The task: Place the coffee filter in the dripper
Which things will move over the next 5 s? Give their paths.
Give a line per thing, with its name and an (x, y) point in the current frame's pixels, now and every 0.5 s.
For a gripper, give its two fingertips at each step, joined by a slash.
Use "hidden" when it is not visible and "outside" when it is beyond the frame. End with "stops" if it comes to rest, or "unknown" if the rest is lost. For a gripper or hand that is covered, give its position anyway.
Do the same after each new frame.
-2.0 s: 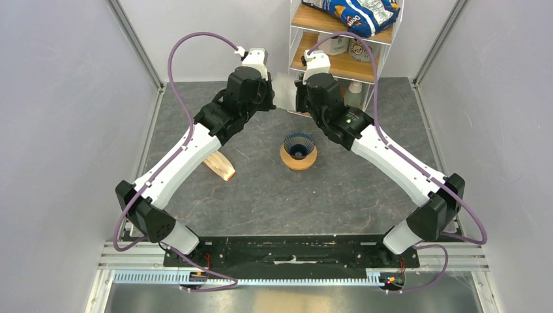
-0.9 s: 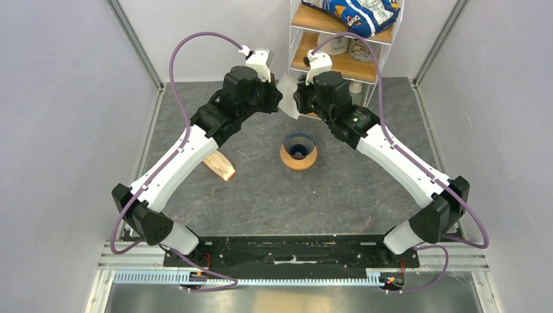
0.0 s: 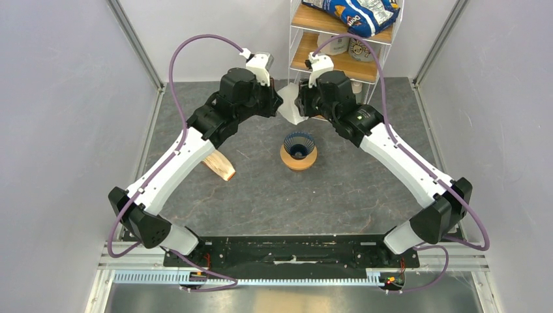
white paper coffee filter: (291, 103) (291, 118) (295, 128) (298, 136) (299, 137) (300, 139) stops
robot's left gripper: (283, 100)/(283, 100) (282, 115)/(282, 115) (286, 133)/(286, 133) (290, 136)/(290, 136) (289, 137)/(290, 137) (278, 132)/(290, 133) (274, 131)/(290, 132) (278, 132)/(293, 132) (276, 140)/(291, 140) stops
robot's right gripper: (297, 101)/(304, 99) (298, 112)/(310, 105) (299, 133)/(310, 125) (304, 132)/(317, 125) (304, 136)/(316, 129) (304, 137)/(317, 129) (304, 140)/(319, 129) (304, 141)/(319, 130) (308, 146)/(323, 135) stops

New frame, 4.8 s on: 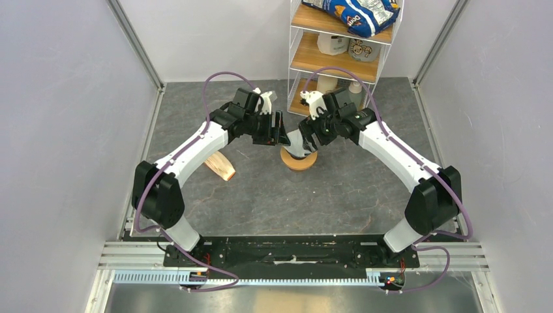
robot's left gripper: (275, 143)/(289, 143) (275, 142)/(289, 142) (279, 134)/(293, 134) (272, 126)/(287, 126) (244, 108)/(260, 105) (243, 111)/(258, 108) (243, 111)/(258, 108) (243, 111)/(259, 109) (243, 112)/(259, 109) (244, 111)/(260, 109) (249, 119)/(265, 118)
robot's right gripper: (305, 146)/(320, 135) (304, 147)/(319, 135) (300, 141)/(316, 129) (301, 137)/(316, 123) (295, 135)/(298, 129) (297, 147)/(299, 144) (298, 153)/(299, 150) (297, 153)/(298, 151) (296, 154)/(298, 151) (294, 146)/(297, 140) (299, 145)/(302, 137)

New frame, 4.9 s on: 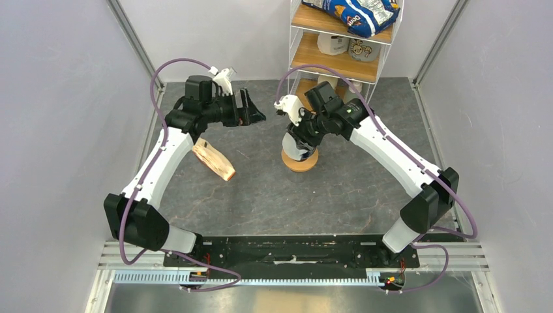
white paper coffee filter: (298, 144) (298, 142) (298, 142) (301, 141) (302, 141) (299, 143) (299, 143) (303, 136) (307, 120) (296, 117) (288, 114)
robot's left gripper: (248, 119)/(265, 117) (250, 117)/(266, 116) (249, 117)/(266, 116) (249, 115)/(266, 119) (249, 112)/(265, 118) (249, 113)/(265, 119) (249, 114)/(265, 119) (249, 114)/(265, 119) (242, 110)/(257, 125) (260, 116)/(272, 141) (271, 114)/(282, 138)
robot's right gripper: (298, 146)/(302, 139) (305, 127)/(316, 116) (304, 135)/(311, 127) (307, 130)/(307, 130) (310, 128)/(310, 128) (307, 136)/(307, 136) (306, 136)/(307, 135) (305, 138)/(305, 138) (306, 108)/(306, 108) (293, 101)/(293, 101) (290, 106)/(290, 106)

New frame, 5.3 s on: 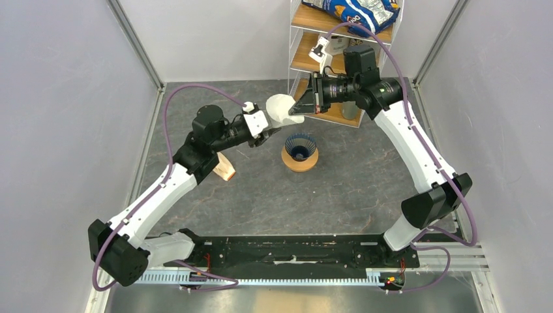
white paper coffee filter: (283, 110) (284, 112) (293, 124) (298, 133) (301, 142) (301, 142) (301, 142) (303, 136) (310, 134) (309, 139) (304, 142)
robot's left gripper: (275, 115)/(281, 127) (280, 122)/(280, 122) (275, 116)/(283, 140) (258, 123)/(268, 147) (285, 132)/(290, 155) (290, 137)/(292, 150) (291, 139)/(292, 146) (283, 131)/(289, 151) (272, 120)/(282, 132) (282, 124)/(294, 132) (292, 129)/(303, 134)
robot's right gripper: (289, 112)/(289, 112) (290, 113)/(290, 113) (293, 112)/(293, 112) (308, 121)/(308, 121) (300, 129)/(300, 129) (299, 128)/(299, 128) (299, 130)/(299, 130) (300, 125)/(300, 125) (311, 119)/(311, 119) (309, 128)/(309, 128) (305, 131)/(305, 131)

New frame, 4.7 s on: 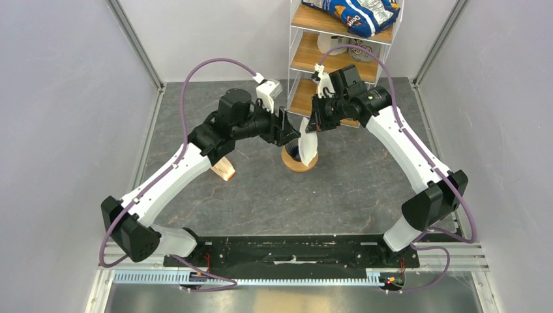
white paper coffee filter: (308, 142) (301, 143) (297, 141) (298, 142) stops
robot's left gripper: (288, 127)/(300, 134) (292, 133)/(294, 134) (289, 131)/(289, 131) (290, 134)/(294, 136) (281, 129)/(296, 133) (280, 134)/(295, 139) (278, 135)/(293, 139) (275, 138)/(290, 142) (275, 138)/(290, 141) (279, 135)/(293, 139) (279, 132)/(294, 136)
robot's right gripper: (307, 131)/(307, 131) (305, 132)/(305, 132) (303, 136)/(310, 133) (303, 139)/(316, 132) (304, 142)/(320, 132) (306, 147)/(322, 136) (307, 148)/(322, 137) (307, 150)/(322, 138) (306, 151)/(321, 139) (304, 147)/(318, 136) (302, 144)/(317, 133)

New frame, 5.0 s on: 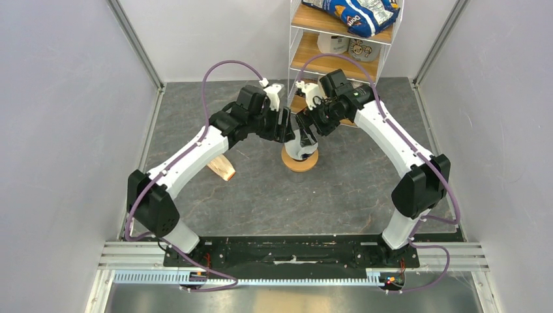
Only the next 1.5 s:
robot's left gripper: (279, 132)/(294, 136) (259, 116)/(277, 118) (215, 109)/(236, 109) (202, 145)/(225, 146)
robot's right gripper: (302, 144)/(317, 133) (307, 135)/(323, 122) (337, 122)/(358, 115) (348, 153)/(369, 150)

